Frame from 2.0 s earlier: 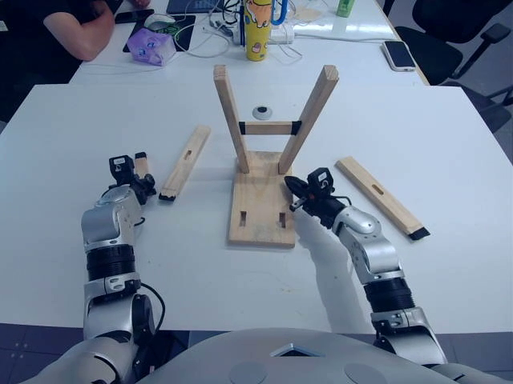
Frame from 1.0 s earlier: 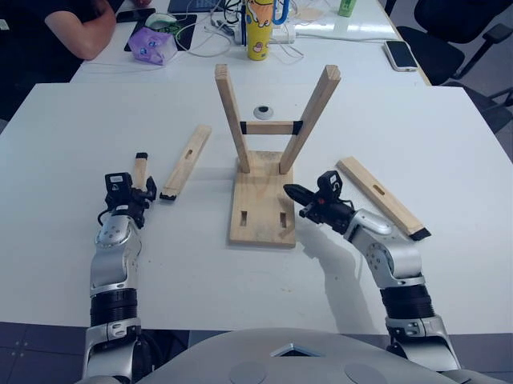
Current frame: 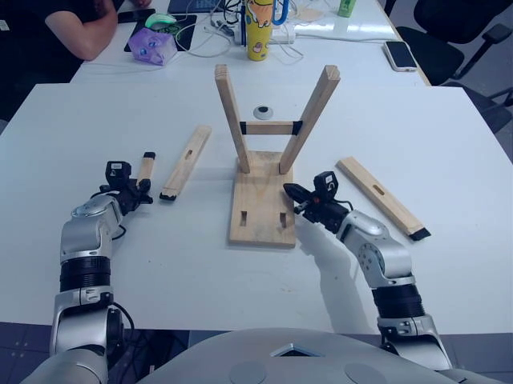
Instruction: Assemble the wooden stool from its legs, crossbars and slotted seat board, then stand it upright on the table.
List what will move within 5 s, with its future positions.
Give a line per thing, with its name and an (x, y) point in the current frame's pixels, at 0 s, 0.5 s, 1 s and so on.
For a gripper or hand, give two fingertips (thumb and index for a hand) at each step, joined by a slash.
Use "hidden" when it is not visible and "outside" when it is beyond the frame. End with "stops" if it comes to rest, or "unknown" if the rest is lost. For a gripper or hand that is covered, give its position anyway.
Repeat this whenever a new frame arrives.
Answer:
short wooden crossbar with black ends: (145, 173) (139, 164) (148, 159) (219, 164) (234, 167) (245, 169) (248, 170) (256, 175) (334, 174) (387, 167) (396, 168)
left gripper: (135, 182)/(147, 182) (129, 174)/(144, 174) (138, 168)/(155, 171) (204, 172)/(220, 181) (221, 174)/(235, 183) (232, 175)/(245, 185) (234, 176)/(247, 186) (232, 172)/(253, 189) (215, 173)/(248, 192) (204, 174)/(238, 191) (202, 172)/(236, 189)
right gripper: (283, 186)/(285, 184) (272, 188)/(275, 186) (263, 186)/(266, 184) (259, 163)/(262, 162) (253, 150)/(260, 146) (251, 144)/(261, 138) (254, 147)/(264, 140) (263, 153)/(273, 147) (340, 149)/(349, 141) (390, 144)/(401, 134) (400, 147)/(412, 137)

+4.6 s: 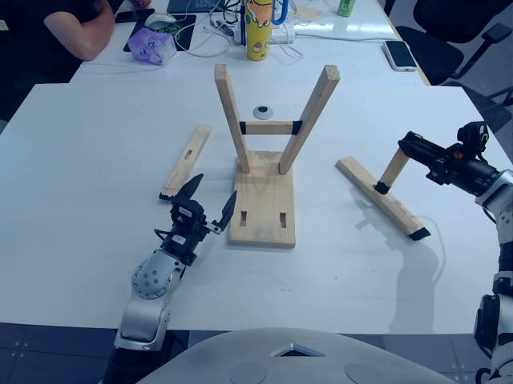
short wooden crossbar with black ends: (395, 166) (397, 169) (398, 172) (390, 176) (363, 172) (351, 170) (350, 168) stops
slotted wooden leg with black tip: (382, 198) (384, 199) (385, 199) (377, 200) (353, 196) (342, 194) stops
left gripper: (203, 174)/(236, 190) (202, 171)/(236, 189) (202, 169)/(235, 187) (200, 165)/(233, 184) (198, 163)/(232, 181) (200, 162)/(233, 180) (202, 161)/(235, 178) (204, 161)/(236, 179) (206, 166)/(238, 181) (204, 165)/(237, 180) (202, 162)/(234, 177)
right gripper: (398, 143)/(410, 133) (400, 148)/(412, 139) (402, 154)/(415, 144) (396, 159)/(410, 151) (367, 155)/(380, 147) (354, 151)/(366, 143) (353, 149)/(365, 142) (364, 112)/(377, 106) (395, 25)/(413, 20) (384, 49)/(398, 45) (363, 100)/(370, 99)

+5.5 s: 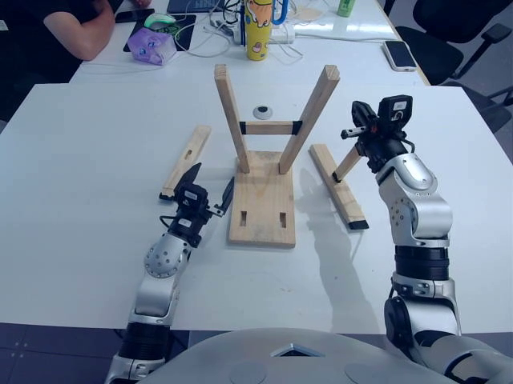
short wooden crossbar with black ends: (350, 160) (341, 165) (311, 175) (276, 186) (276, 186) (276, 186) (276, 186) (307, 185) (332, 196) (373, 175) (372, 144)
slotted wooden leg with black tip: (338, 186) (325, 191) (312, 196) (304, 200) (304, 200) (304, 200) (304, 200) (336, 190) (350, 200) (350, 195) (317, 185)
left gripper: (201, 162)/(234, 177) (202, 162)/(235, 177) (203, 160)/(235, 175) (200, 161)/(233, 174) (189, 167)/(223, 178) (182, 169)/(219, 179) (176, 167)/(218, 178) (173, 171)/(215, 181) (171, 173)/(212, 182) (196, 169)/(225, 178) (242, 155)/(249, 161)
right gripper: (354, 102)/(360, 102) (342, 149)/(348, 147) (344, 165)/(349, 164) (347, 158)/(352, 157) (321, 183)/(325, 181) (304, 200)/(309, 198) (295, 211)/(299, 209) (332, 204)/(338, 202) (353, 216)/(360, 217) (361, 216)/(367, 219) (338, 208)/(341, 218)

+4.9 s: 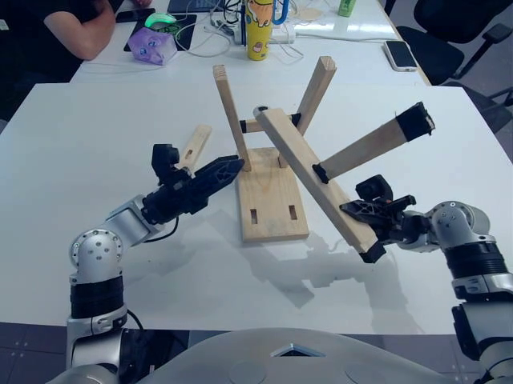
short wooden crossbar with black ends: (372, 144) (371, 142) (371, 142) (372, 142) (371, 139) (338, 174) (293, 142) (255, 98) (255, 83) (265, 100) (274, 117)
slotted wooden leg with black tip: (319, 184) (308, 188) (305, 191) (302, 194) (294, 185) (262, 183) (222, 152) (189, 114) (190, 87) (209, 104) (228, 121)
wooden seat board with two braced legs: (272, 164) (272, 164) (272, 164) (272, 164) (272, 164) (272, 164) (272, 164) (272, 164) (271, 162) (270, 154) (268, 146)
left gripper: (238, 156)/(244, 162) (260, 153)/(265, 157) (269, 147)/(272, 153) (278, 140)/(279, 149) (278, 135)/(278, 142) (264, 134)/(265, 141) (218, 108)/(223, 109) (177, 75)/(185, 71) (180, 53)/(195, 54) (197, 70)/(218, 76) (213, 87)/(241, 98)
right gripper: (339, 207)/(343, 217) (333, 214)/(335, 224) (333, 217)/(329, 228) (334, 219)/(323, 231) (329, 214)/(318, 229) (295, 229)/(297, 238) (283, 226)/(290, 213) (275, 224)/(283, 190) (259, 241)/(263, 206) (263, 225)/(273, 191) (268, 209)/(282, 175)

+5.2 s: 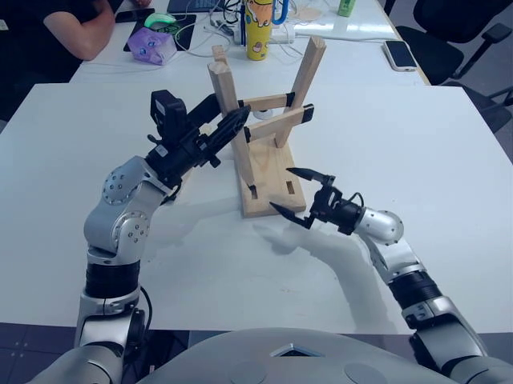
short wooden crossbar with black ends: (278, 123) (284, 142) (301, 140) (289, 154) (275, 159) stops
slotted wooden leg with black tip: (236, 128) (244, 142) (259, 134) (248, 148) (228, 159) stops
left gripper: (220, 94)/(250, 106) (234, 113)/(261, 126) (254, 106)/(279, 125) (244, 121)/(265, 139) (220, 140)/(242, 161) (228, 142)/(244, 165) (230, 150)/(245, 171) (231, 151)/(246, 172) (230, 150)/(246, 171) (223, 167)/(236, 187) (174, 60)/(192, 82)
right gripper: (269, 202)/(286, 169) (270, 187)/(285, 178) (274, 185)/(278, 181) (274, 184)/(277, 182) (274, 185)/(277, 182) (271, 184)/(273, 182) stops
human hand: (137, 2)/(146, 5) (137, 2)/(146, 5) (136, 3)/(145, 6) (134, 5)/(143, 7) (135, 7)/(144, 10) (136, 8)/(145, 11) (138, 14)/(147, 19) (139, 17)/(147, 22) (139, 18)/(147, 23) (139, 15)/(147, 19) (138, 12)/(147, 16)

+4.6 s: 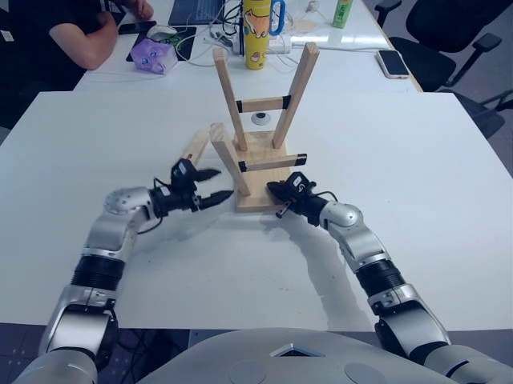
short wooden crossbar with black ends: (273, 162) (273, 162) (272, 162) (269, 161) (267, 160) (251, 154) stops
slotted wooden leg with black tip: (230, 159) (230, 159) (228, 158) (225, 158) (224, 156) (208, 147) stops
slotted wooden leg with black tip: (186, 166) (186, 166) (184, 165) (182, 165) (182, 165) (184, 164) (184, 162) (186, 162) (185, 160) (151, 112) (166, 42)
wooden seat board with two braced legs: (265, 145) (265, 145) (263, 143) (261, 142) (261, 142) (252, 135) stops
left gripper: (221, 171)/(233, 191) (163, 32)/(181, 54) (220, 0)/(248, 0) (164, 0)/(196, 0) (147, 149)/(166, 149) (163, 173)/(184, 171) (167, 178)/(188, 180) (169, 176)/(190, 179) (170, 172)/(188, 175) (134, 140)/(157, 140) (140, 76)/(174, 88)
right gripper: (267, 185)/(269, 182) (268, 184)/(270, 182) (266, 183)/(269, 181) (264, 182)/(266, 180) (263, 182)/(265, 179) (251, 176)/(254, 174) (252, 174)/(256, 172) (252, 178)/(256, 176) (254, 182)/(257, 180) (264, 196)/(266, 195) (276, 203)/(279, 200)
human hand: (139, 14)/(147, 18) (138, 11)/(147, 15) outside outside (133, 11)/(142, 15) (133, 10)/(142, 14) (134, 6)/(143, 9) (135, 4)/(143, 7) stops

